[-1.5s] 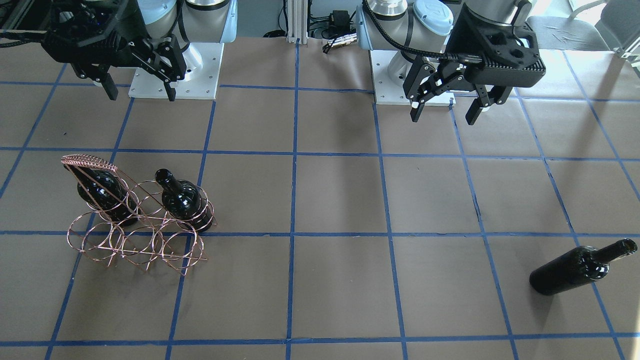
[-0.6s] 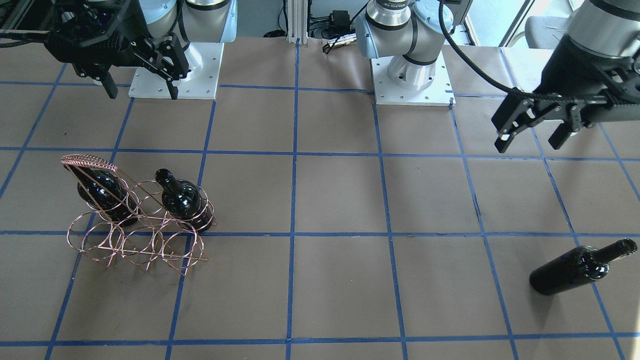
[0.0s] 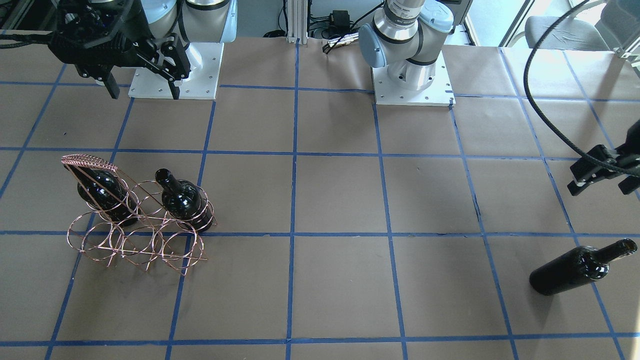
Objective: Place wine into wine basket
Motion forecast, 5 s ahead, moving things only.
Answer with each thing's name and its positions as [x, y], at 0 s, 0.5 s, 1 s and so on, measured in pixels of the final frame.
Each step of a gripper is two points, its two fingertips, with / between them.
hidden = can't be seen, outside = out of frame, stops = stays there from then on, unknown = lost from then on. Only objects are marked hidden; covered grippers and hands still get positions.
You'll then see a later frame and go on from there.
dark wine bottle: [577, 269] [577, 269] [577, 269] [576, 267] [575, 265] [571, 261] [483, 214] [405, 181] [363, 171] [346, 172] [339, 172]
robot's left gripper: [621, 187]/[572, 188] outside/[596, 225] outside/[604, 250] [627, 253]/[606, 251] [618, 248]/[602, 246] [612, 240]/[595, 239] [525, 193]/[508, 193] [419, 143]/[404, 146] [378, 129]/[363, 132] [360, 134]/[346, 137] [367, 129]/[339, 134]
robot's right gripper: [174, 94]/[117, 91] [177, 94]/[120, 91] [178, 94]/[121, 92] [186, 93]/[129, 92] stops

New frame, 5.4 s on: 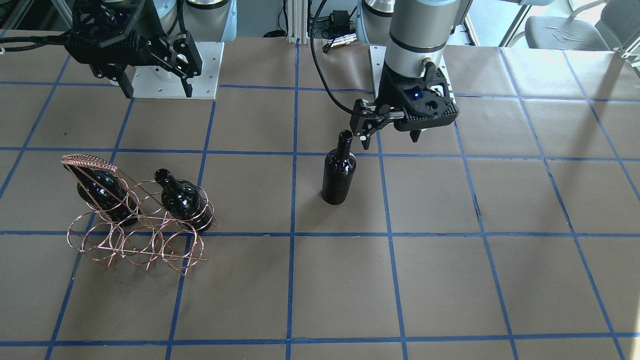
robot's left gripper: [414, 129]/[369, 136] [460, 101]/[407, 104] [463, 100]/[408, 100] [458, 101]/[405, 100] [449, 107]/[396, 105] [451, 108]/[398, 104] [452, 107]/[399, 103] [456, 104]/[403, 100] [461, 101]/[407, 98] stops
robot's right gripper: [188, 92]/[132, 91] [238, 87]/[186, 83] [304, 87]/[257, 81] [318, 95]/[272, 90] [319, 97]/[273, 92] [320, 99]/[275, 93] [337, 108]/[293, 104] [341, 117]/[299, 113] [344, 124]/[302, 120] [351, 134]/[309, 131] [354, 141]/[313, 138]

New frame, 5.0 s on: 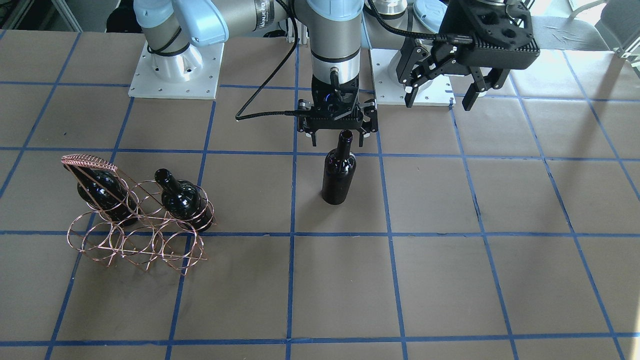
dark wine bottle: [339, 172] [339, 172] [339, 172] [339, 172] [339, 172] [339, 172] [339, 172] [341, 171] [344, 169] [285, 147] [226, 125]
robot's left gripper: [464, 103]/[410, 101] [469, 102]/[416, 100] [471, 102]/[417, 100] [478, 103]/[424, 102] stops
robot's right gripper: [354, 140]/[312, 138] [352, 144]/[313, 142] [350, 146]/[316, 144] [349, 146]/[325, 144] [348, 145]/[327, 144] [349, 144]/[329, 143] [351, 141]/[328, 140] [347, 140]/[333, 139] [345, 135]/[331, 135] [300, 120]/[284, 119] [224, 89]/[207, 89]

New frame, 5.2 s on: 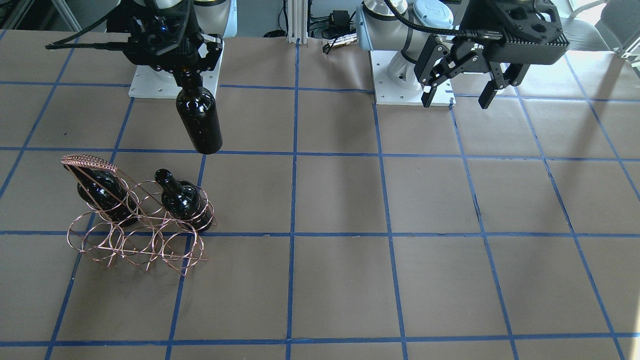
dark wine bottle: [198, 114] [160, 138] [124, 161] [125, 169] [126, 177] [127, 183] [129, 186] [132, 190] [136, 193] [141, 196] [141, 196]
robot's right gripper: [198, 77]/[181, 77] [136, 87]/[116, 85] [115, 123]/[96, 121] [111, 140]/[91, 138] [112, 145]/[93, 143] [114, 143]/[96, 140] [115, 139]/[96, 136] [118, 142]/[99, 139] [131, 156]/[114, 154] [136, 164]/[120, 162] [138, 164]/[108, 160]

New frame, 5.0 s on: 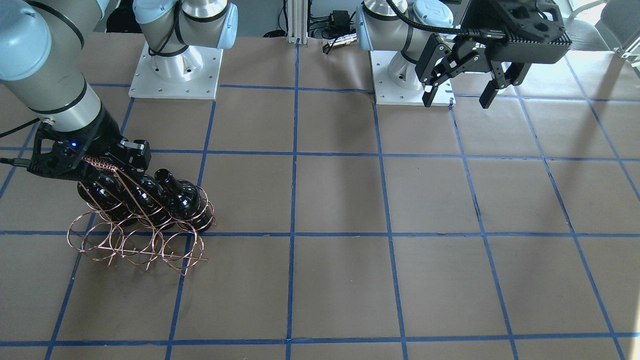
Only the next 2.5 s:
robot's right gripper: [138, 164]/[110, 160] [166, 134]/[110, 129] [205, 114]/[148, 112] [200, 117]/[143, 115] [181, 120]/[123, 117] [180, 118]/[122, 116]

